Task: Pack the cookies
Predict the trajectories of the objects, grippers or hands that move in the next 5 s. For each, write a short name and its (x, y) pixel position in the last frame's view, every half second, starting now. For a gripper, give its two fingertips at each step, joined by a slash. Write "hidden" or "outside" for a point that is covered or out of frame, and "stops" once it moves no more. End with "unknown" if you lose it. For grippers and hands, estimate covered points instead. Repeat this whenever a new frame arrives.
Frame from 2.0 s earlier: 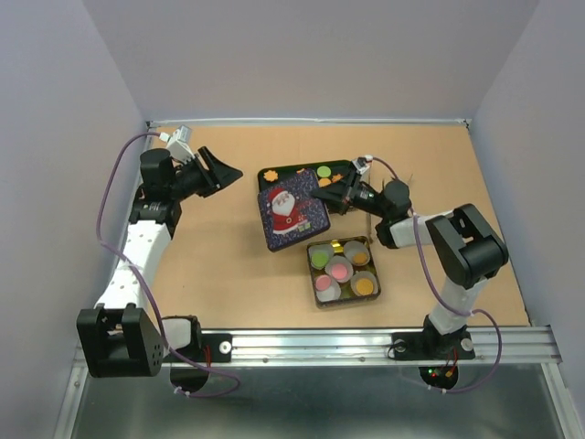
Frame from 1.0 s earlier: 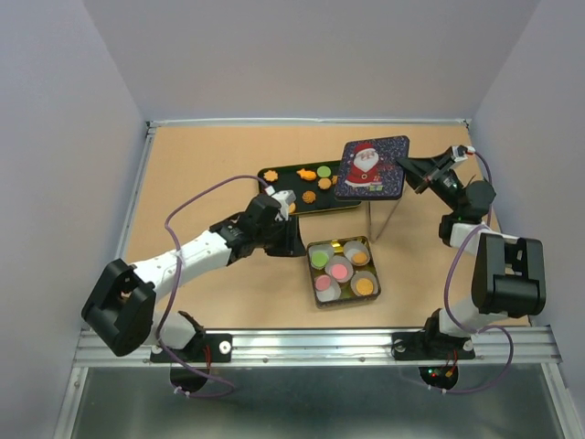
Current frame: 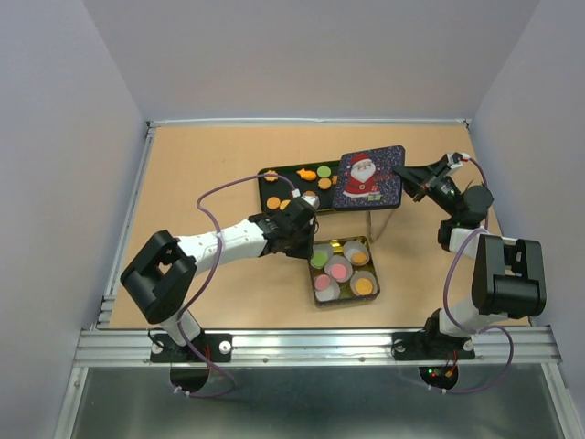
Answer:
Santa tin lid: (368, 178) (368, 179) (368, 179) (365, 183) (349, 195) (320, 214) (307, 228) (304, 237) (303, 240) (297, 241) (291, 242)
square tin with cookies in paper cups: (343, 272) (327, 268) (304, 254) (289, 242) stops
robot's left gripper: (307, 255)/(312, 255) (302, 247)/(302, 247) (276, 230)/(276, 230) (259, 220)/(261, 220) (254, 220)/(265, 220) (239, 193)/(249, 191) (254, 220)/(262, 218) (257, 217)/(263, 215) (258, 218)/(263, 216) (259, 220)/(264, 219) (257, 226)/(262, 225)
robot's right gripper: (394, 166)/(393, 167) (394, 166)/(393, 168) (393, 167)/(392, 168) (393, 168)/(392, 169) (381, 174)/(380, 176) (337, 196)/(336, 197) (322, 212)/(321, 213) (324, 224)/(324, 232) (324, 227)/(325, 239) (320, 219)/(320, 231) (306, 224)/(308, 235)

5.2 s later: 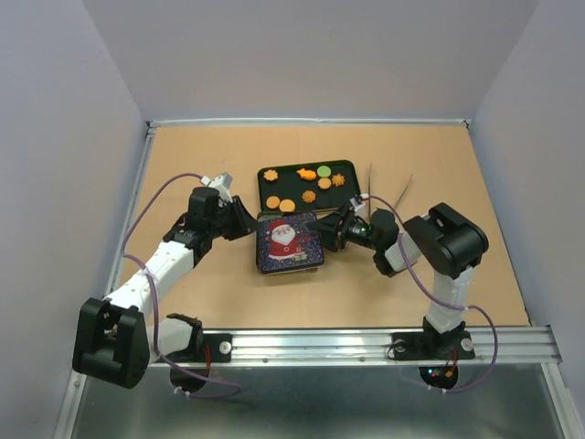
robot's left gripper: (255, 226)/(260, 225) (254, 227)/(259, 226) (254, 226)/(259, 224) (254, 226)/(259, 224) (255, 226)/(259, 225) (254, 236)/(258, 234) (256, 239)/(260, 237) (260, 228)/(264, 226) (261, 221)/(265, 220) (262, 206)/(266, 205) (264, 207)/(265, 206)
robot's right gripper: (307, 225)/(308, 236) (310, 229)/(312, 238) (314, 228)/(318, 234) (315, 237)/(322, 242) (317, 240)/(321, 243) (311, 238)/(315, 240) (308, 233)/(312, 236) (302, 220)/(306, 223) (285, 239)/(290, 238) (303, 224)/(306, 224) (315, 213)/(315, 213)

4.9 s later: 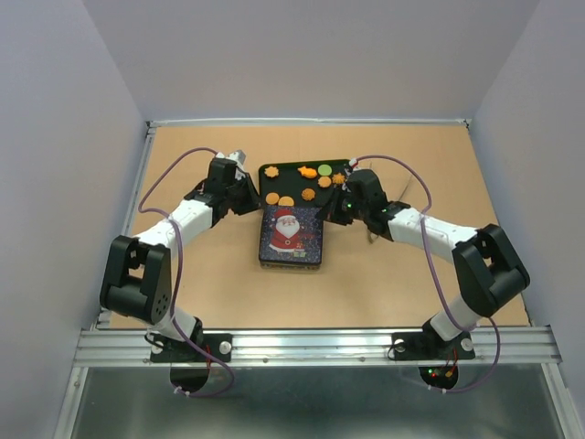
robot's left gripper: (263, 206)/(265, 205) (265, 207)/(266, 207) (271, 203)/(271, 203) (272, 210)/(272, 210) (263, 203)/(263, 203) (257, 186)/(257, 186) (277, 205)/(277, 205) (268, 213)/(268, 213) (253, 178)/(253, 178) (187, 191)/(210, 172) (153, 218)/(175, 194)
robot's right gripper: (315, 216)/(315, 216) (319, 215)/(319, 215) (319, 213)/(319, 213) (316, 209)/(316, 209) (316, 209)/(316, 209) (314, 205)/(314, 205) (314, 200)/(314, 200) (317, 197)/(317, 197) (321, 192)/(321, 192) (336, 168)/(354, 166) (344, 182)/(368, 179)

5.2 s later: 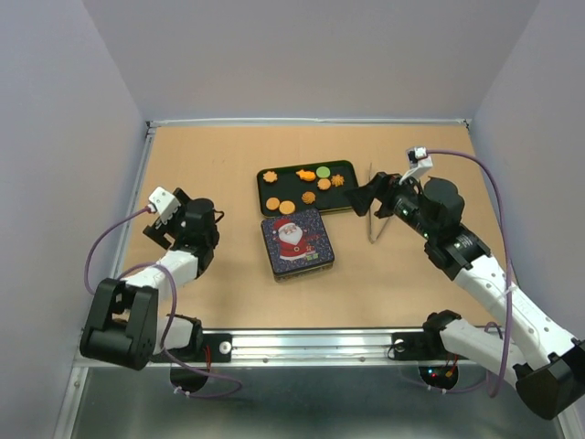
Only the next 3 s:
robot's left gripper: (151, 227)/(171, 203) (166, 201)/(192, 187) (170, 213)/(198, 204) stops
robot's right gripper: (345, 190)/(368, 187) (353, 195)/(379, 192) (362, 189)/(391, 188) (404, 194)/(434, 204) (428, 210)/(455, 223) (405, 209)/(433, 215) (404, 208)/(432, 214)

